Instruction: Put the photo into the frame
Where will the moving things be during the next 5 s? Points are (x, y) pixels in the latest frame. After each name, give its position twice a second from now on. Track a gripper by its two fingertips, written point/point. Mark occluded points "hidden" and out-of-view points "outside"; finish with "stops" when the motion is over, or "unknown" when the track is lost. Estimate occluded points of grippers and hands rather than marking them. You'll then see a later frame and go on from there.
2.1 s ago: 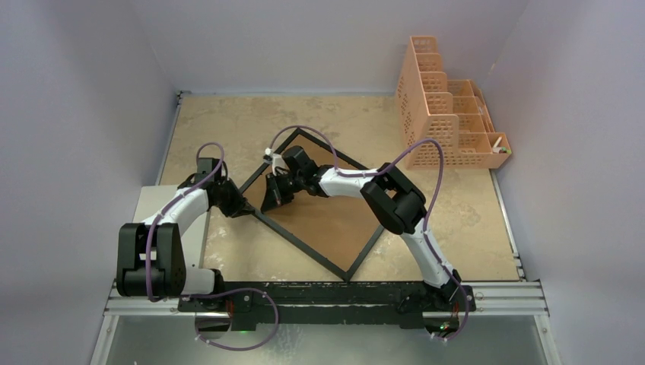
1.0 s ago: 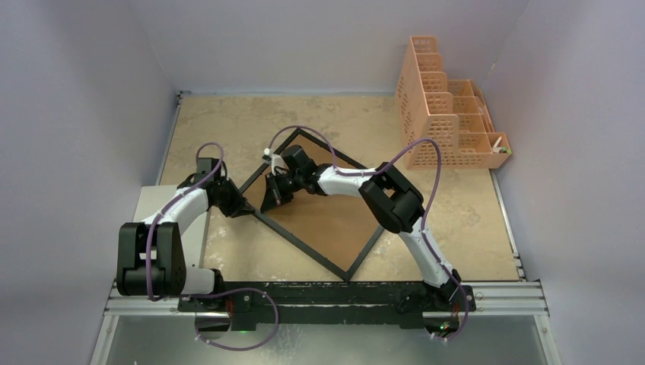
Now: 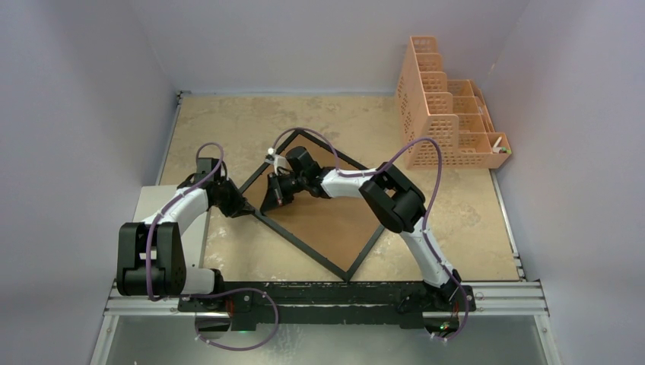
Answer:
robot's left gripper: (249, 212)/(252, 210) (249, 212)/(252, 210) (249, 212)/(252, 210) (250, 212)/(253, 210) (250, 212)/(253, 210) (250, 212)/(253, 210) (250, 212)/(253, 209) (249, 211)/(253, 208) (251, 210)/(259, 204) (257, 191)/(264, 186) (256, 182)/(266, 176)
robot's right gripper: (260, 211)/(260, 211) (261, 215)/(261, 215) (262, 211)/(262, 211) (263, 210)/(263, 210) (264, 210)/(264, 210) (264, 210)/(265, 210) (270, 200)/(271, 199) (281, 185)/(285, 184) (329, 142)/(348, 144) (349, 154)/(368, 157) (350, 165)/(369, 168)

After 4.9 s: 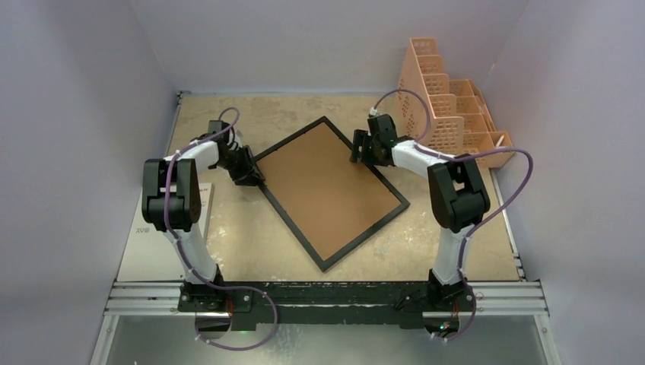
black picture frame with brown backing: (326, 187) (318, 200) stops
robot's left gripper: (257, 183)/(265, 178) (250, 178)/(264, 172) (250, 179)/(256, 177) (250, 180)/(256, 177) (251, 180)/(256, 177) (250, 180)/(255, 177) (250, 180)/(255, 177) (250, 180)/(255, 177) (250, 180)/(255, 177) (250, 180)/(255, 178) (243, 184)/(257, 177)
robot's right gripper: (349, 161)/(368, 163) (348, 183)/(366, 186) (353, 187)/(372, 190) (316, 170)/(329, 169) (269, 215)/(271, 215) (265, 218)/(265, 218) (267, 216)/(267, 216) (269, 214)/(269, 214) (270, 214)/(272, 214) (271, 206)/(278, 207) (286, 217)/(291, 215)

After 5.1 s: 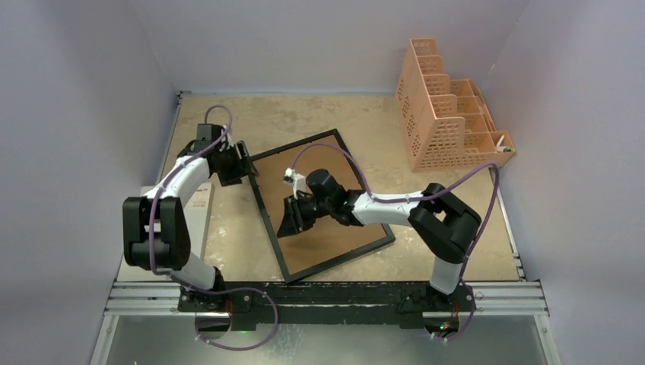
robot's left gripper: (242, 181)/(258, 173) (255, 210)/(265, 203) stops
robot's right gripper: (277, 236)/(281, 234) (274, 261)/(276, 260) (279, 251)/(280, 250) (283, 247)/(284, 247) (281, 249)/(281, 249) (278, 253)/(278, 253) (279, 252)/(279, 252) (282, 250)/(282, 250) stops

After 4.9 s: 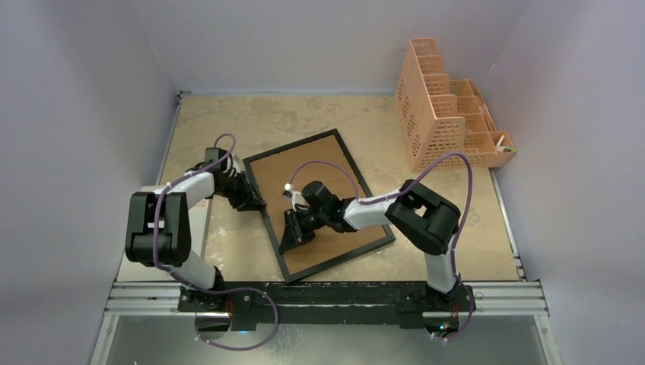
black picture frame with brown backing: (316, 201) (316, 201) (316, 201) (315, 197) (311, 190) stops
robot's left gripper: (258, 207)/(264, 204) (254, 208)/(266, 200) (250, 198)/(266, 188) (259, 194)/(272, 183) (266, 174)/(278, 163) (286, 146)/(297, 139) (275, 150)/(290, 142) (240, 177)/(254, 169) (235, 213)/(242, 208) stops
robot's right gripper: (282, 249)/(285, 248) (314, 199)/(322, 199) (359, 172)/(382, 176) (354, 184)/(375, 185) (351, 196)/(370, 196) (333, 224)/(350, 221) (339, 199)/(357, 197) (278, 200)/(284, 197) (254, 214)/(255, 213) stops

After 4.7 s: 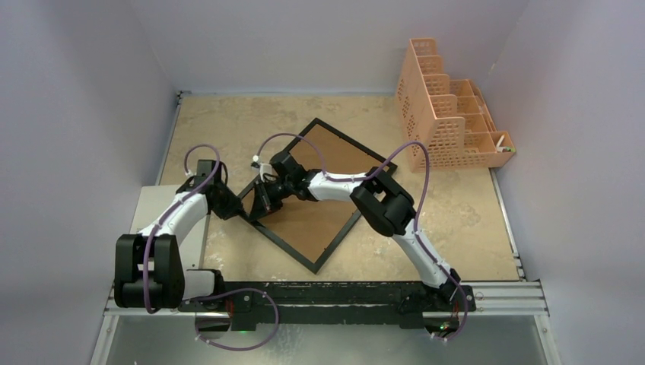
robot's left gripper: (237, 213)/(242, 208) (237, 212)/(241, 208) (237, 212)/(241, 209) (237, 212)/(241, 209) (237, 212)/(241, 208) (242, 203)/(255, 194) (247, 225)/(261, 216) stops
robot's right gripper: (250, 219)/(251, 219) (252, 214)/(253, 214) (252, 214)/(254, 214) (251, 211)/(254, 210) (266, 201)/(271, 199) (275, 227)/(277, 224) (278, 241)/(280, 239) (281, 240)/(282, 238) (284, 236)/(285, 235) (282, 235)/(282, 234) (282, 241)/(283, 241)

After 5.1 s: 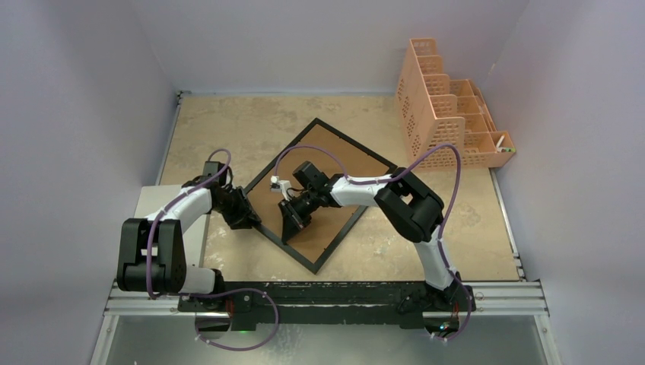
robot's left gripper: (251, 225)/(259, 219) (250, 225)/(258, 219) (250, 225)/(258, 220) (250, 225)/(258, 219) (250, 225)/(258, 220) (250, 225)/(258, 219) (250, 225)/(258, 219) (250, 225)/(259, 220) (248, 222)/(257, 216) (246, 182)/(261, 173) (249, 169)/(266, 161)
robot's right gripper: (282, 241)/(283, 241) (279, 237)/(280, 236) (279, 240)/(280, 238) (278, 240)/(279, 239) (280, 240)/(281, 239) (281, 238)/(282, 238) (282, 236)/(283, 236) (281, 235)/(283, 234) (301, 199)/(304, 199) (318, 196)/(322, 195) (330, 205)/(335, 204)

